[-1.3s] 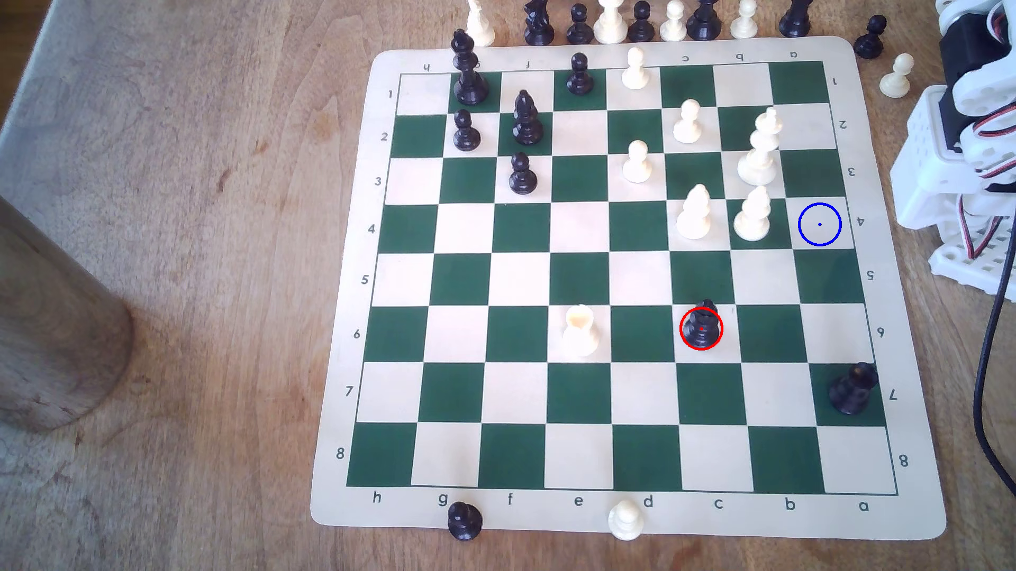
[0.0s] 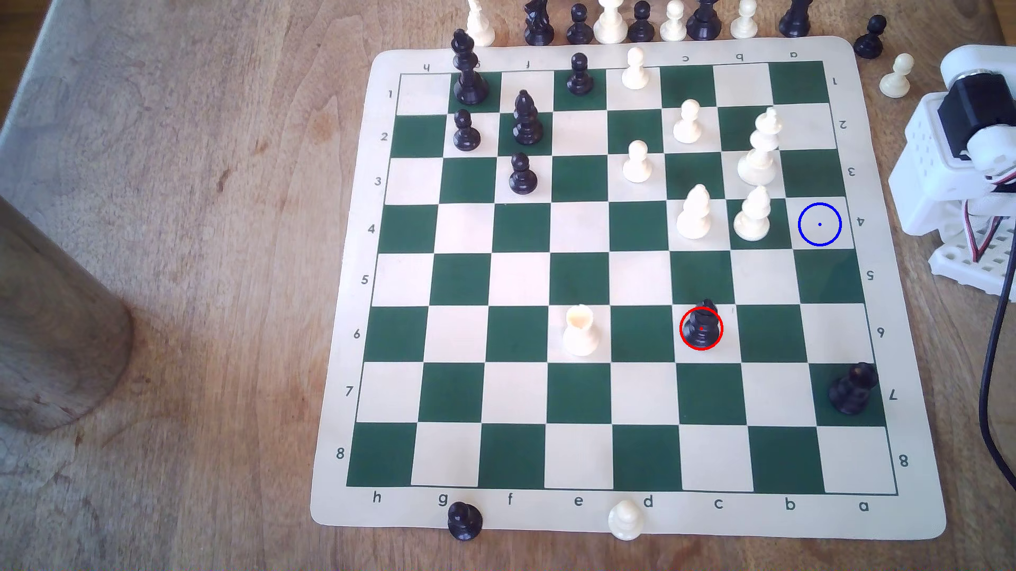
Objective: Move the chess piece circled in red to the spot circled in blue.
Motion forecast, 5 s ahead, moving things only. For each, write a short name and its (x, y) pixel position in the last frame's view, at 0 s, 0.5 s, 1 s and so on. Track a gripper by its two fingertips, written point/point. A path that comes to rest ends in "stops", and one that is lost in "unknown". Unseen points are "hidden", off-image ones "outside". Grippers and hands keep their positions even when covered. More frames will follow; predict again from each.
black chess bishop: (702, 325) (702, 325) (702, 325) (702, 325) (702, 325) (702, 324) (706, 312) (753, 262) (793, 225) (792, 207) (801, 202)
gripper: outside (769, 91)/(779, 113) (769, 279)/(797, 314) (736, 296)/(758, 329) (705, 309)/(722, 337) (685, 306)/(696, 327) (689, 304)/(695, 314) (754, 238)/(761, 248) (805, 211)/(811, 221) (798, 193)/(802, 203) (800, 187)/(804, 197)

